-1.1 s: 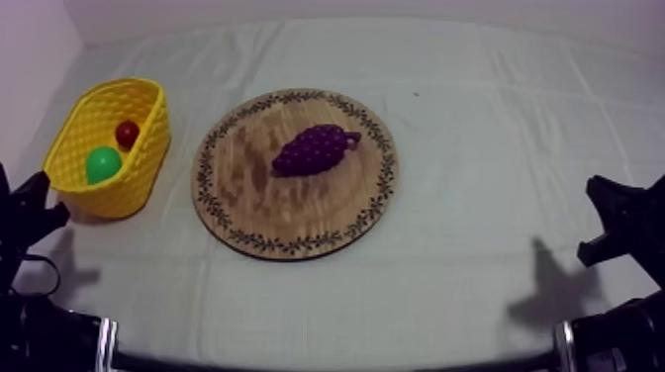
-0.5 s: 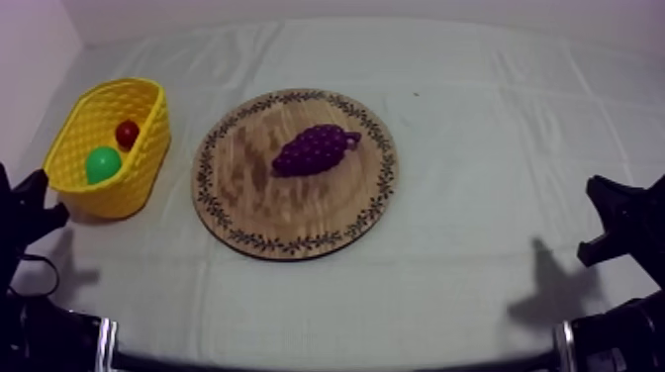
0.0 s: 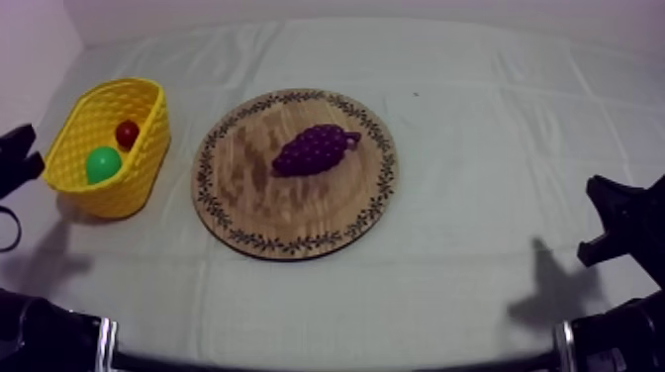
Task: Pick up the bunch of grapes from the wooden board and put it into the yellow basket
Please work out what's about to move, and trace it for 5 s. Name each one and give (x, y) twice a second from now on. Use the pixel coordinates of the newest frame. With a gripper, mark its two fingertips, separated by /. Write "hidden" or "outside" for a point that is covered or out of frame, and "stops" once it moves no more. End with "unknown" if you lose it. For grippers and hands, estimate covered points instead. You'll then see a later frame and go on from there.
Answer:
purple bunch of grapes: (315, 151) (315, 151) (315, 151) (315, 151) (315, 151) (315, 151) (315, 151) (286, 137) (249, 120) (213, 103) (110, 86)
robot's left gripper: (36, 137)/(36, 137) (74, 45)/(74, 45) (170, 20)/(170, 20) (230, 43)/(264, 71) (257, 73)/(304, 126) (275, 106)/(312, 155) (287, 124)/(319, 171) (298, 136)/(317, 167) (276, 125)/(295, 155) (190, 105)/(213, 131) (93, 93)/(122, 107)

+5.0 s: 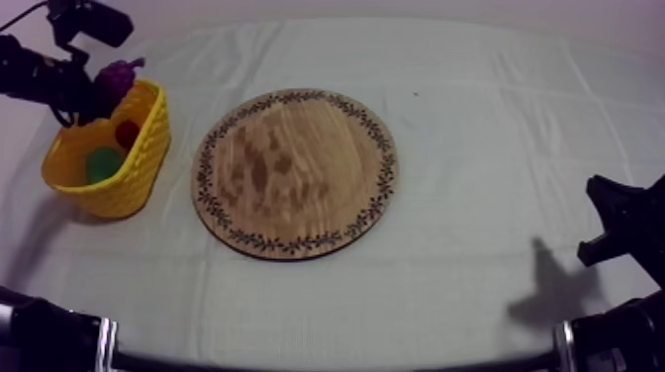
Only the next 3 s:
purple bunch of grapes: (110, 86) (100, 128) (124, 126) (127, 122) (126, 128) stops
small red toy fruit: (127, 134) (127, 134) hidden (108, 144) stops
robot's left gripper: (93, 93)/(122, 107) (71, 127)/(111, 138) (61, 92)/(92, 91) (53, 100)/(64, 99) (53, 159)/(60, 159) (60, 175)/(63, 175) (60, 175)/(62, 175)

